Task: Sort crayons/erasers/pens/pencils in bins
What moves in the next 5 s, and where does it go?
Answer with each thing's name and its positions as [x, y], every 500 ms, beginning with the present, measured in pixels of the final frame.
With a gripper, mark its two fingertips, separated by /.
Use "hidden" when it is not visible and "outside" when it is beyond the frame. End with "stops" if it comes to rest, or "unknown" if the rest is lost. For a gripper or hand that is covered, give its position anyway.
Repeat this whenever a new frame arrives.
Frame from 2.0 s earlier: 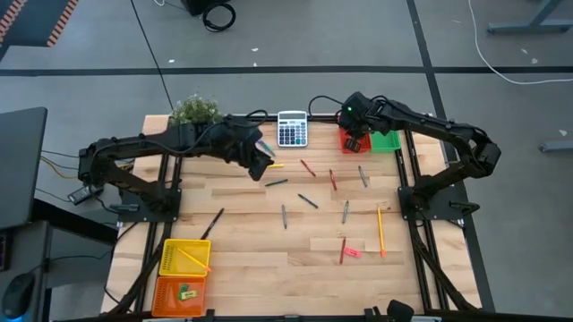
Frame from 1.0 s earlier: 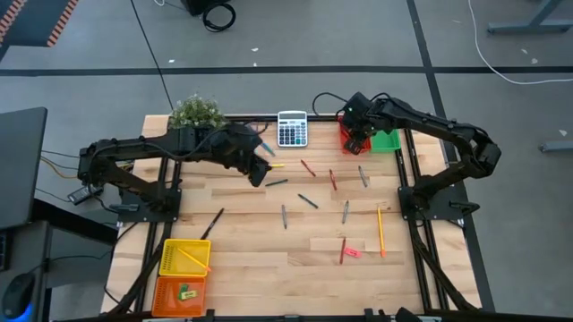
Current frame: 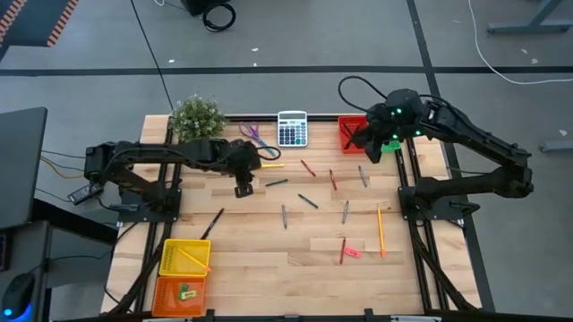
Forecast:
dark green crayon: [277, 182] [277, 182] [277, 182] [277, 182] [277, 182] hidden hidden [406, 279] stops
robot's left gripper: [252, 167]/[254, 175] [266, 166]/[270, 175] [270, 177]/[273, 185] [271, 180]/[275, 188] [273, 182]/[276, 189] [274, 182]/[275, 185] [276, 182]/[277, 183] [285, 170]/[285, 171] [286, 171]/[286, 172] [286, 168]/[286, 168] [283, 159]/[283, 160]
robot's right gripper: [351, 142]/[353, 137] [350, 151]/[351, 146] [350, 146]/[352, 141] [350, 145]/[353, 140] [351, 145]/[353, 140] [351, 145]/[353, 140] [350, 144]/[353, 139] [355, 151]/[358, 147] [374, 187]/[377, 183] [360, 181]/[364, 179] [360, 173]/[365, 171]

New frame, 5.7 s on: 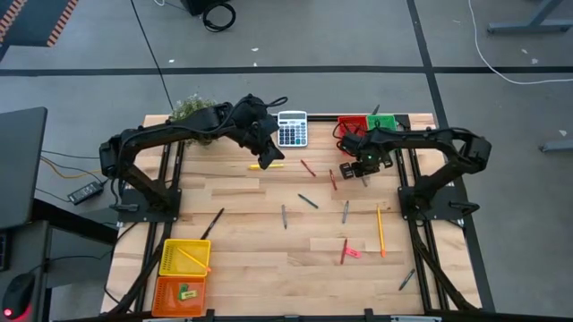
gray crayon: [363, 176] [363, 176] [363, 176] [363, 176] [361, 178] [353, 180] [350, 181] [350, 181] hidden hidden hidden
robot's right gripper: [359, 176]/[364, 174] [359, 177]/[364, 176] [361, 176]/[364, 175] [362, 178]/[365, 177] [360, 180]/[363, 179] [356, 176]/[359, 175] [348, 184]/[353, 183] [351, 182]/[352, 182] [350, 180]/[351, 180] [352, 166]/[354, 165] [372, 136]/[374, 135]

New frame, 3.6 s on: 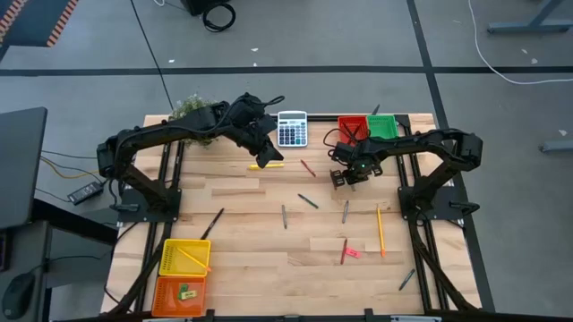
robot's right gripper: [351, 182]/[353, 182] [350, 179]/[352, 178] [354, 159]/[356, 158] [377, 131]/[379, 130] [378, 125]/[380, 125] [377, 125]/[379, 125] [378, 135]/[380, 135] [376, 141]/[378, 141] [373, 141]/[375, 141] [370, 138]/[378, 138] [361, 135]/[369, 135]

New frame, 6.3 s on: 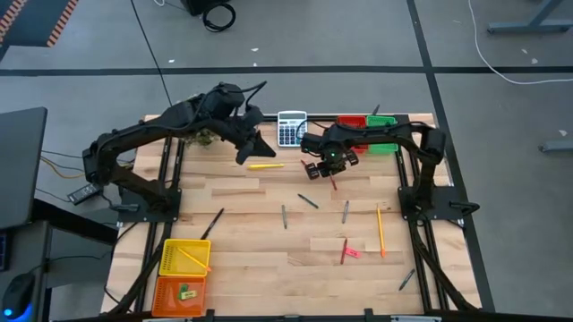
red crayon: [333, 180] [333, 180] [333, 180] [332, 180] [333, 177] [334, 168] [335, 159] [347, 150] [363, 141] [372, 135] [372, 135]
robot's right gripper: [328, 176]/[333, 174] [331, 176]/[336, 175] [329, 178]/[334, 176] [331, 178]/[332, 178] [332, 178]/[334, 177] [329, 178]/[331, 178] [331, 159]/[333, 159] [347, 138]/[349, 138] [370, 131]/[372, 131] stops

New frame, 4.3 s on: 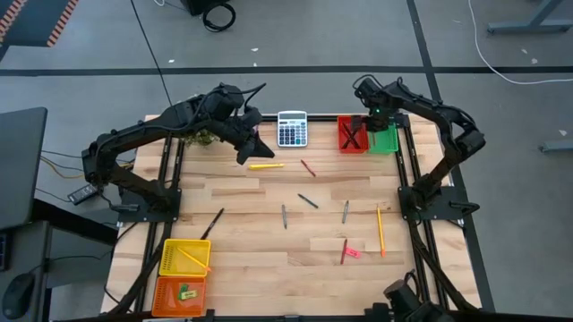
robot's right gripper: [372, 132]/[374, 131] [374, 129]/[376, 129] [371, 132]/[374, 132] [371, 133]/[376, 133] [364, 130]/[369, 129] [321, 151]/[325, 149] [307, 166]/[311, 162] [308, 171]/[311, 167] stops

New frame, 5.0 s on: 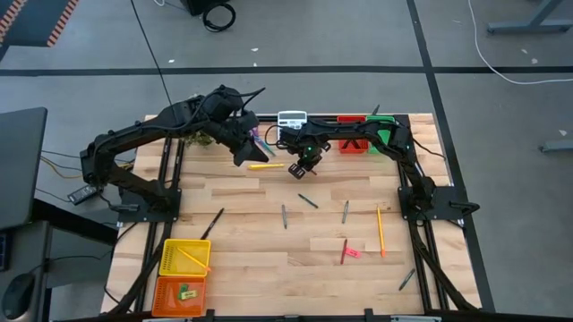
dark red crayon: [309, 167] [313, 166] hidden hidden hidden [375, 133] [375, 133] [375, 134] [378, 135] stops
robot's right gripper: [309, 171]/[310, 170] [312, 169]/[313, 168] [323, 147]/[325, 146] [354, 123]/[356, 122] [369, 126]/[371, 126] [376, 133]/[378, 133] [374, 135]/[376, 135] [373, 133]/[374, 133] [372, 138]/[374, 138] stops

